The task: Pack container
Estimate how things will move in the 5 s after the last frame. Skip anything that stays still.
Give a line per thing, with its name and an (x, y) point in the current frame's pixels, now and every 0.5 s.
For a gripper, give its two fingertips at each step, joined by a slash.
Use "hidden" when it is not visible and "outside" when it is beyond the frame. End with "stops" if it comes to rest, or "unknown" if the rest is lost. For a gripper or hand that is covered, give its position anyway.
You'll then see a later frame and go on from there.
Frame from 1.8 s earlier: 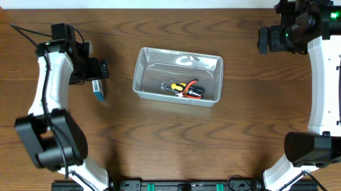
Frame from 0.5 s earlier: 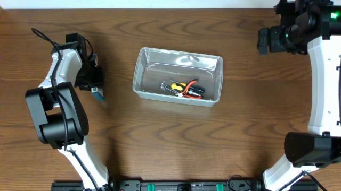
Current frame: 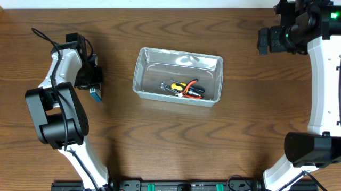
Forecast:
blue and white box: (95, 86) (94, 62) hidden hidden hidden hidden hidden hidden (157, 78) (155, 76) (155, 74)
robot's left gripper: (96, 87)/(98, 87) (99, 65)/(102, 65) (157, 48)/(159, 50) (173, 76)/(174, 78) (171, 79)/(174, 84) (170, 77)/(175, 86) (162, 70)/(172, 87) (158, 62)/(169, 82) (134, 44)/(150, 63) (118, 48)/(139, 64) (45, 79)/(75, 70)

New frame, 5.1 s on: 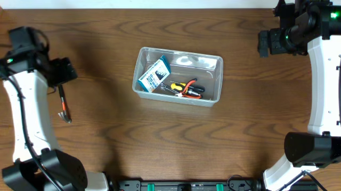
robot's left gripper: (42, 86)/(70, 74) (59, 112)/(82, 98) (53, 114)/(75, 99) (57, 112)/(80, 99) (58, 111)/(81, 100) (56, 119)/(78, 106) (58, 120)/(77, 108) (61, 118)/(74, 110) (64, 121)/(77, 113) (64, 120)/(75, 113) (66, 119)/(72, 115)

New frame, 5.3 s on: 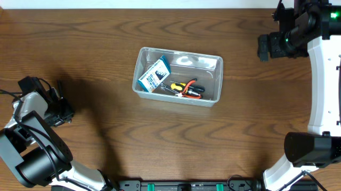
small hammer with black and orange handle: (63, 102) (64, 102) (64, 102) (93, 59) (182, 63) (190, 85) (183, 93) stops
robot's left gripper: (66, 119)/(71, 116) (68, 117)/(70, 116) (70, 118)/(72, 117) (80, 72)/(81, 72) (162, 68)/(163, 70) (172, 87)/(172, 88) (172, 82)/(174, 96) (152, 54)/(162, 69) (74, 69)/(98, 70) (71, 72)/(95, 72) (71, 72)/(95, 72)
robot's right gripper: (258, 54)/(290, 50) (258, 54)/(290, 50) (258, 53)/(290, 50) (258, 51)/(290, 47) (258, 51)/(290, 47) (258, 51)/(290, 47) (258, 51)/(290, 47) (258, 50)/(259, 50) (213, 63)/(213, 63) (206, 67)/(206, 67) (212, 62)/(213, 62)

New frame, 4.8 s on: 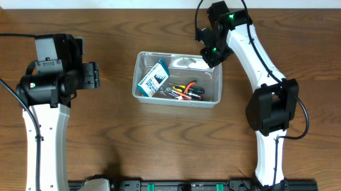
robot's left gripper: (71, 72)/(95, 72) (71, 72)/(95, 72) (71, 72)/(95, 72) (71, 72)/(95, 72) (69, 64)/(101, 64) (105, 69)/(134, 78) (92, 100)/(124, 108) (87, 115)/(120, 122) stops
robot's right gripper: (210, 64)/(210, 63) (213, 62)/(214, 61) (214, 64)/(214, 64) (214, 65)/(214, 65) (225, 38)/(251, 26) (261, 44)/(291, 40) (247, 94)/(278, 90) (249, 118)/(279, 118) (249, 118)/(280, 119) (255, 126)/(287, 127) (250, 105)/(282, 103)

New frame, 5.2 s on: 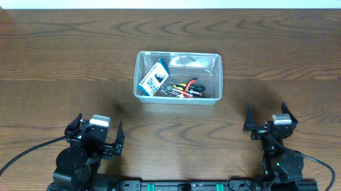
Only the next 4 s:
robot's left gripper: (87, 115)/(120, 123) (87, 115)/(120, 123) (87, 115)/(120, 123) (86, 131)/(118, 134) (81, 114)/(111, 110) (81, 112)/(108, 105) (98, 107)/(125, 109) (102, 106)/(130, 110) (103, 106)/(131, 111)

